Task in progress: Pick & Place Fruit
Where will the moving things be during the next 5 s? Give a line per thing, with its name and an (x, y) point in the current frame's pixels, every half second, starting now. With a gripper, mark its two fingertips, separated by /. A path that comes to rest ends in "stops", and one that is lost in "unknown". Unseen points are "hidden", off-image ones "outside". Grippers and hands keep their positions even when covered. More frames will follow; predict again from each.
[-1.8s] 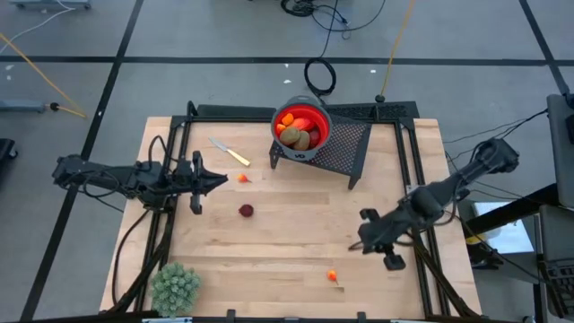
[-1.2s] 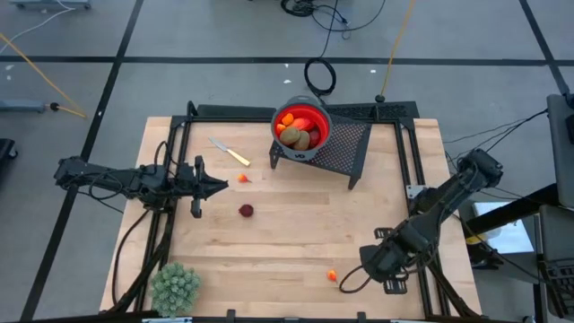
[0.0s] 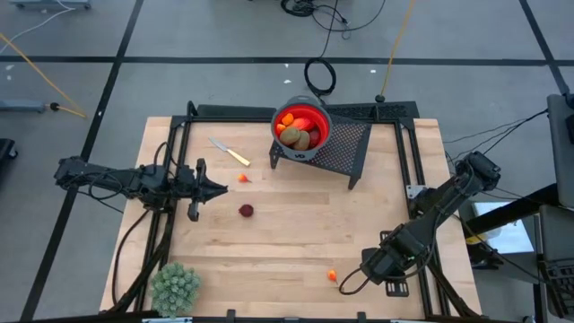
orange-yellow small pepper: hidden hidden hidden hidden hidden hidden hidden hidden (345, 251) (346, 237) (346, 227)
robot's right gripper: (392, 277)/(392, 267) (395, 275)/(394, 259) (393, 272)/(393, 258) (389, 270)/(389, 259) (390, 269)/(390, 259) (394, 271)/(393, 260) (393, 268)/(393, 262) (370, 273)/(369, 267) (343, 255)/(340, 249) (346, 240)/(341, 232) (348, 232)/(343, 224)

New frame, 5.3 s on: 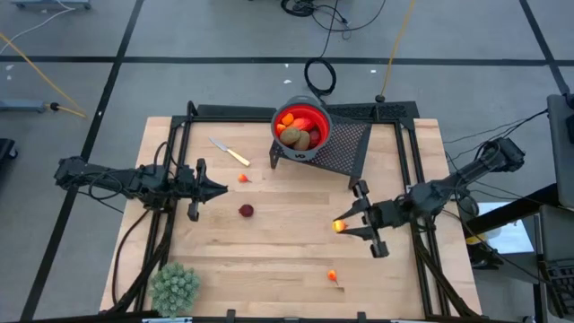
orange-yellow small pepper: (339, 225) (333, 186) (333, 158) (334, 131) (325, 124) (316, 125) (311, 128) (311, 130) (311, 132) (313, 140) (314, 143)
robot's left gripper: (229, 190)/(228, 191) (229, 190)/(228, 191) (229, 187)/(229, 188) (229, 181)/(229, 183) stops
robot's right gripper: (337, 229)/(335, 220) (329, 188)/(332, 180) (331, 150)/(335, 144) (332, 128)/(336, 121) (323, 126)/(325, 119) (314, 127)/(316, 120) (310, 132)/(311, 125) (310, 132)/(312, 126) (310, 138)/(311, 131) (310, 139)/(312, 131) (313, 134)/(314, 130)

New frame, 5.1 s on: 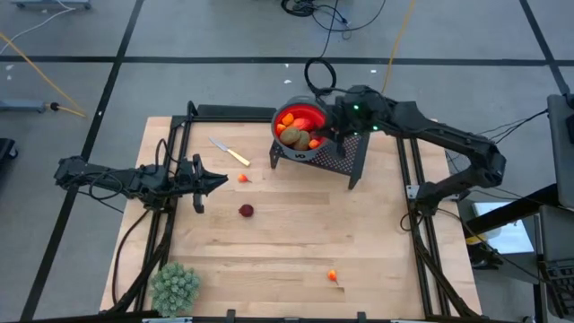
robot's left gripper: (229, 178)/(229, 179) (229, 178)/(229, 179) (229, 178)/(229, 180) (229, 178)/(229, 180) (238, 183)/(238, 184) (246, 205)/(246, 206) (249, 217)/(249, 218) (249, 212)/(251, 219) (246, 202)/(252, 220) stops
robot's right gripper: (316, 133)/(316, 132) (338, 143)/(338, 143) (355, 154)/(355, 154) (364, 163)/(364, 163) (367, 167)/(367, 167) stops

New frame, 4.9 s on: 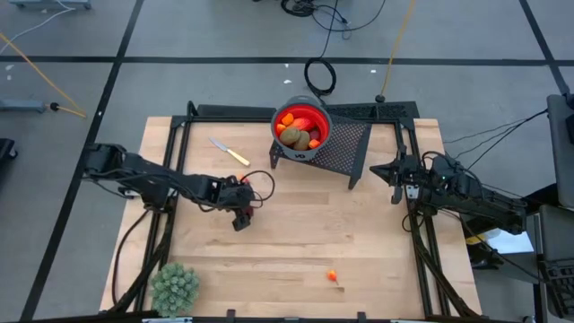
dark red round fruit: (246, 211) hidden hidden (256, 200) (253, 189) (248, 171) (242, 153) (240, 144) (243, 142) (258, 145) (279, 139)
robot's left gripper: (248, 197)/(253, 216) (248, 202)/(254, 220) (249, 206)/(252, 217) (257, 201)/(259, 212) (265, 183)/(263, 196) (254, 173)/(250, 187) (251, 145)/(248, 153) (245, 130)/(242, 130) (252, 135)/(249, 134) (262, 141)/(263, 144) (281, 137)/(288, 147)

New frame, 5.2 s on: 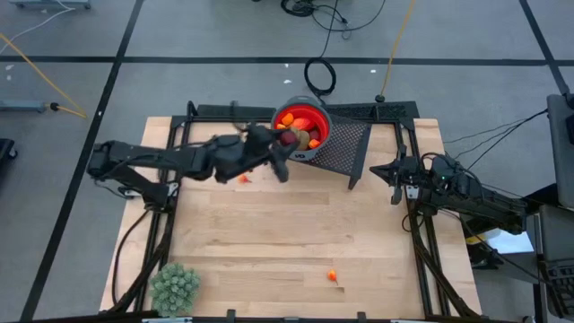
dark red round fruit: (287, 137) (303, 125) (306, 120) (306, 116) (301, 119) stops
robot's left gripper: (292, 129)/(300, 140) (309, 117)/(317, 128) (312, 106)/(319, 116) (309, 107)/(315, 116) (309, 117)/(315, 125) (305, 114)/(312, 122) (303, 114)/(310, 123) (301, 102)/(309, 113) (266, 99)/(276, 111) (227, 119)/(241, 126) (214, 133)/(229, 135)

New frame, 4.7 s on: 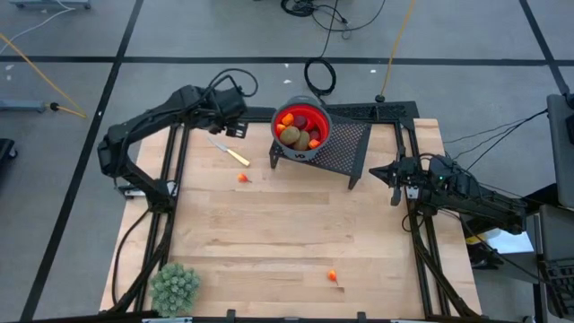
robot's left gripper: (217, 124)/(231, 128) (215, 144)/(230, 146) (224, 173)/(238, 175) (233, 180)/(246, 179) (235, 176)/(248, 173) (235, 180)/(247, 175) (235, 179)/(246, 174) (236, 181)/(248, 177) (237, 182)/(246, 178) (239, 179)/(245, 177) (242, 168)/(247, 166)

